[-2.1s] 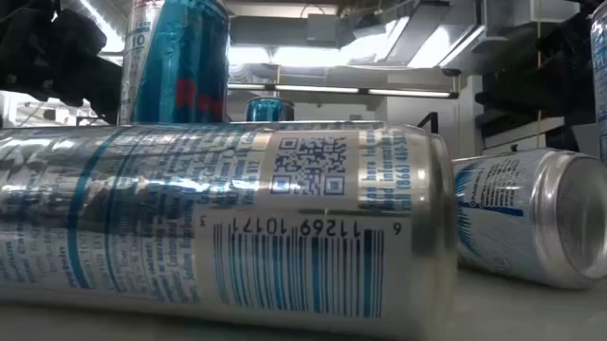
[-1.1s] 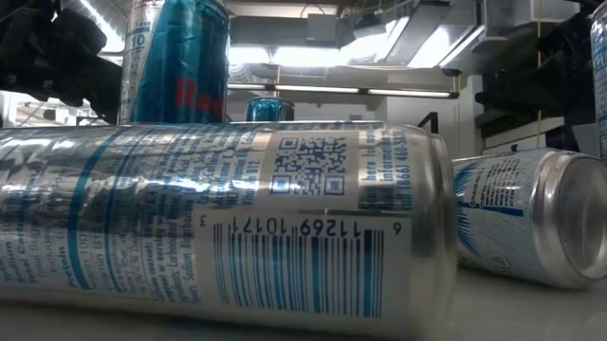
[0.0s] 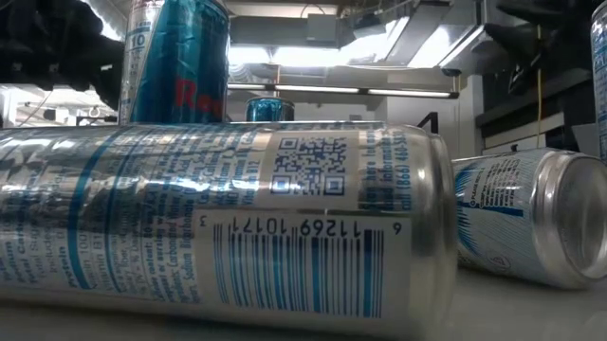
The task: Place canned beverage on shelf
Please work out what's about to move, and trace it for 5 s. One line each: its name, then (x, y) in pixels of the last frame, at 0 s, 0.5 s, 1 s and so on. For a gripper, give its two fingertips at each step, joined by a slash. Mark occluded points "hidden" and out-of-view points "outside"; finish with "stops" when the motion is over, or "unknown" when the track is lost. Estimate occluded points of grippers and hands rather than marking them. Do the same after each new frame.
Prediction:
robot's left gripper: (161, 73)/(145, 52) (162, 52)/(148, 30) (162, 53)/(148, 30) (164, 57)/(153, 36) stops
robot's right gripper: (493, 10)/(483, 29) outside/(490, 12) outside/(482, 28) outside outside outside/(275, 5) (251, 39)/(251, 64) (255, 72)/(256, 89) (267, 85)/(265, 100) (265, 115)/(263, 125) (261, 131)/(260, 137)

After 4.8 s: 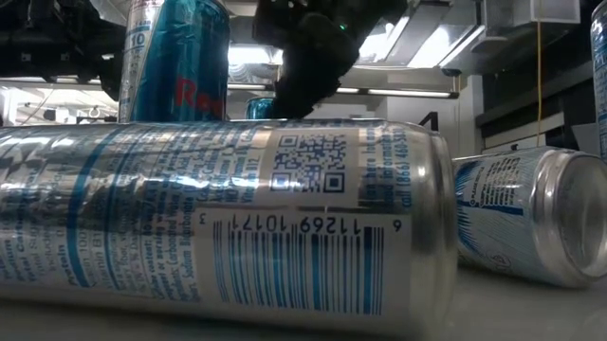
blue and silver Red Bull can: (269, 157) (260, 151) (230, 72) (259, 78) hidden hidden hidden hidden hidden hidden hidden
robot's right gripper: (263, 132)/(262, 140) (253, 119)/(253, 126) (232, 32)/(236, 47) (260, 57)/(266, 64) (271, 105)/(277, 109) (289, 141)/(295, 143) (289, 145)/(295, 147) (289, 145)/(294, 147) (284, 143)/(293, 147) (290, 102)/(299, 108) (335, 8)/(335, 25)

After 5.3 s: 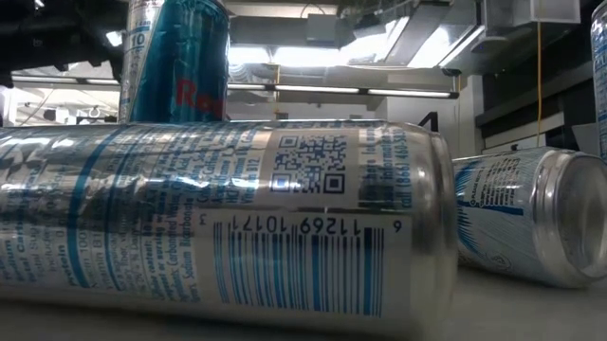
robot's left gripper: (174, 40)/(162, 14) outside outside outside outside (193, 12)/outside (187, 26)/outside (184, 26)/outside (180, 36)/outside (191, 44)/outside (173, 95)/(224, 41)

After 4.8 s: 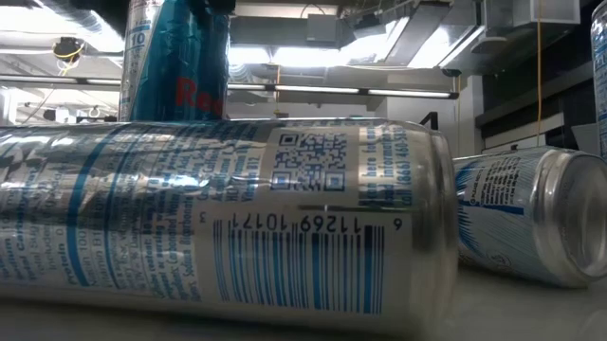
blue and silver Red Bull can: (172, 125) (181, 117) (179, 117) (176, 117) (196, 126) (255, 59) (281, 44) (279, 81) (263, 102) hidden hidden
pale blue can with starburst pattern: (514, 216) (517, 215) (516, 215) (515, 216) (520, 215) (527, 214) (520, 214) (507, 214) (491, 213) (483, 213) (474, 212)
robot's left gripper: (174, 81)/(223, 22) (190, 88)/(248, 20) (171, 91)/(247, 29) (161, 91)/(220, 50) (191, 94)/(229, 63) (252, 40)/(275, 10) (274, 30)/(287, 7) (278, 70)/(281, 59) (258, 99)/(257, 94) (255, 127)/(253, 124) (251, 134)/(249, 130)
robot's right gripper: outside outside outside outside outside outside outside outside/(378, 2) outside/(367, 11) outside/(344, 7) outside/(337, 24)

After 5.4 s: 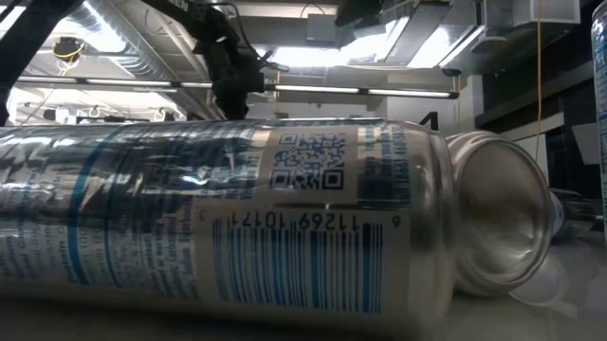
robot's left gripper: (246, 136)/(244, 131) (256, 133)/(254, 128) (263, 147)/(261, 143) (268, 147)/(266, 143) (269, 148)/(266, 144) (272, 147)/(270, 143) (273, 146)/(271, 143) (275, 146)/(272, 142) (276, 145)/(274, 142) (278, 144)/(277, 141) (279, 124)/(277, 121)

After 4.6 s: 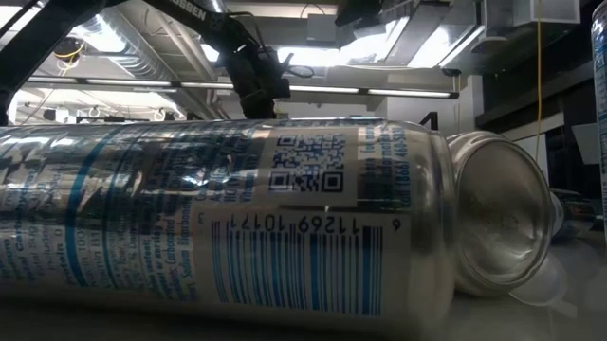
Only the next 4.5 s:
robot's left gripper: (279, 144)/(277, 141) (278, 117)/(277, 114) (258, 81)/(256, 70) (220, 78)/(217, 61) (164, 84)/(168, 60) (156, 92)/(161, 63) (182, 91)/(184, 64) (210, 112)/(206, 96) (225, 148)/(220, 140) (218, 165)/(208, 156)
robot's right gripper: outside/(337, 24) outside/(337, 24) outside/(331, 25) (315, 34)/(317, 56) (273, 56)/(282, 74) (258, 76)/(264, 97) (252, 61)/(259, 83) (265, 2)/(274, 35) outside/(338, 10) (352, 12)/(344, 40)

